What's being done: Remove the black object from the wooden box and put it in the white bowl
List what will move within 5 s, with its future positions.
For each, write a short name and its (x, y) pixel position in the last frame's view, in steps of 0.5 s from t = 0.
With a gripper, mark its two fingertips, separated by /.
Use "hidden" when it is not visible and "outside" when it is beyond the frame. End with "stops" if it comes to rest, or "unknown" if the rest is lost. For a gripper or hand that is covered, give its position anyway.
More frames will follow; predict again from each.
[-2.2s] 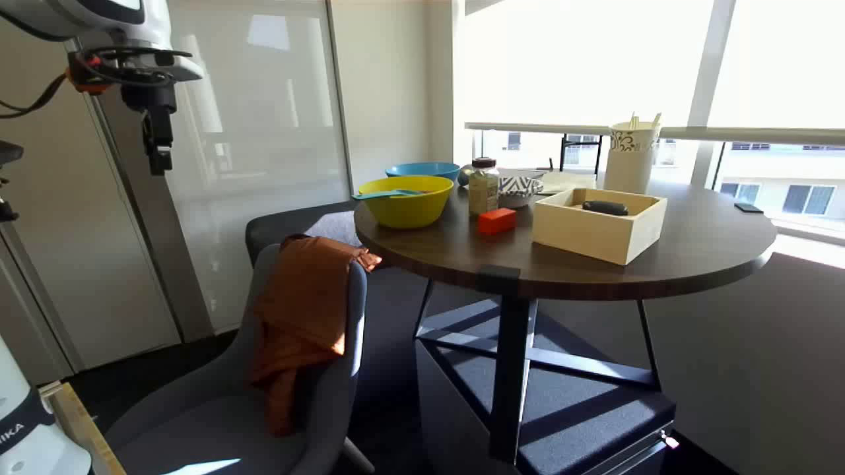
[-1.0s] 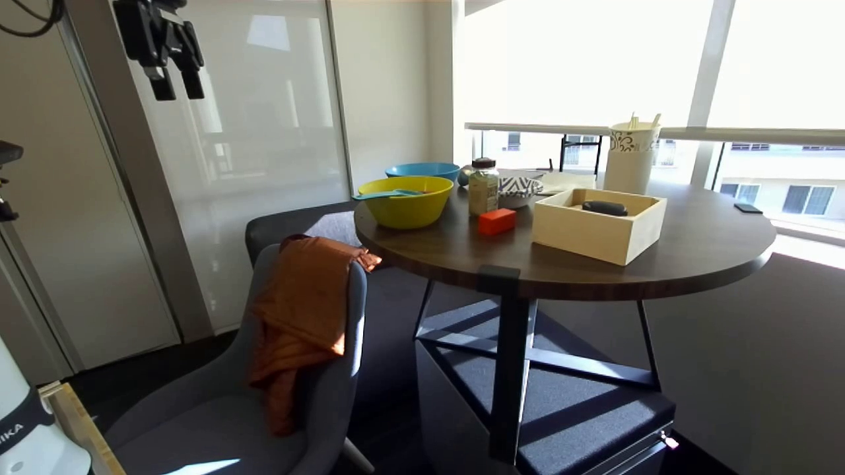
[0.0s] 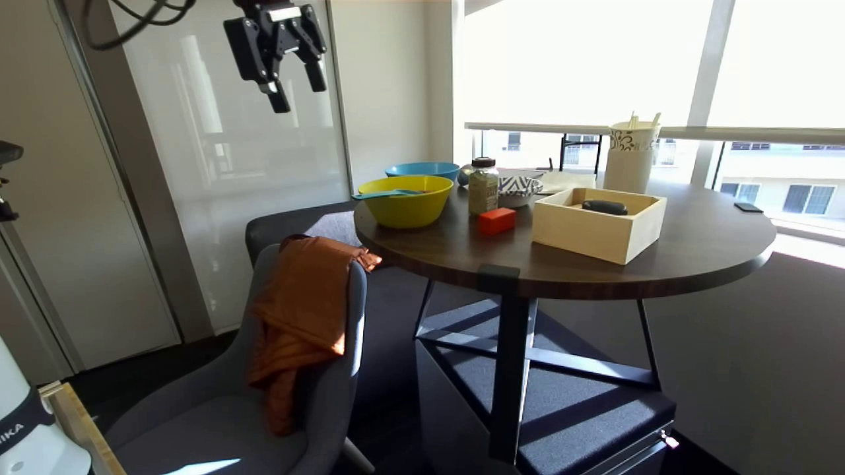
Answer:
gripper: (284, 111)/(319, 92) (319, 117)/(356, 95) (324, 116)/(362, 94) (380, 118)/(415, 94) (396, 135)/(426, 122) (406, 136)/(436, 123) (439, 139)/(470, 122) (469, 125)/(505, 112) (482, 117)/(512, 110) (532, 132)/(558, 122) (568, 180)/(592, 169)

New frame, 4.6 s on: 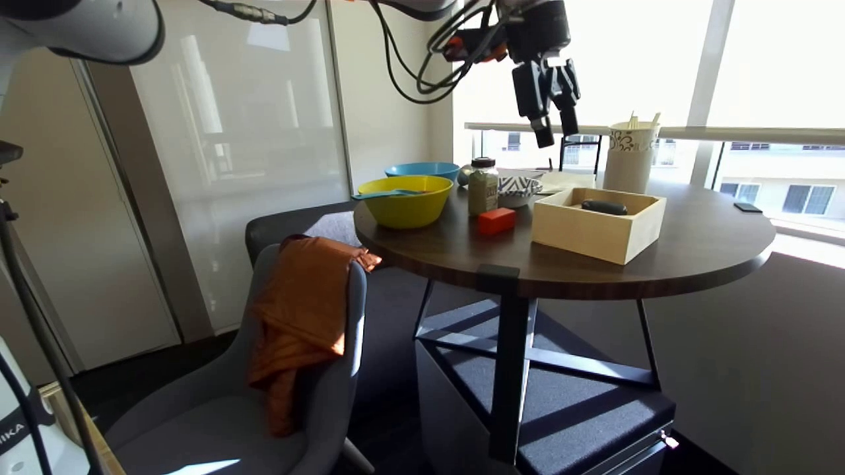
black rounded object: (603, 216) (603, 216) (603, 216) (603, 216) (603, 216) (603, 216) (601, 212) (596, 179) (590, 147) (574, 135) (545, 143)
gripper: (548, 145)/(572, 134) (567, 179)/(591, 167) (586, 188)/(592, 175) (578, 193)/(579, 174) (602, 199)/(606, 176) (620, 220)/(624, 199) (614, 224)/(616, 210) (618, 210)/(619, 206) (623, 139)/(624, 136) (578, 134)/(580, 131) (554, 147)/(555, 144)

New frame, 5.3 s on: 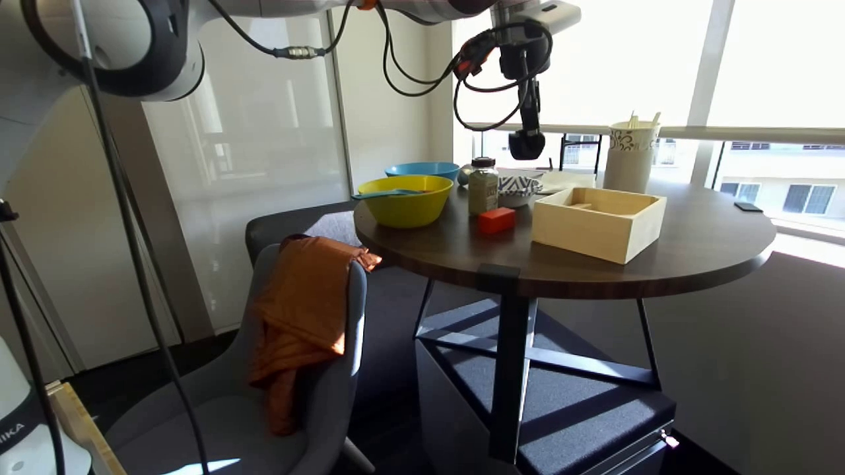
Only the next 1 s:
black rounded object: (527, 145) (517, 185) (516, 187)
gripper: (534, 146)/(534, 143) (522, 153)/(521, 142) (557, 135)/(556, 117)

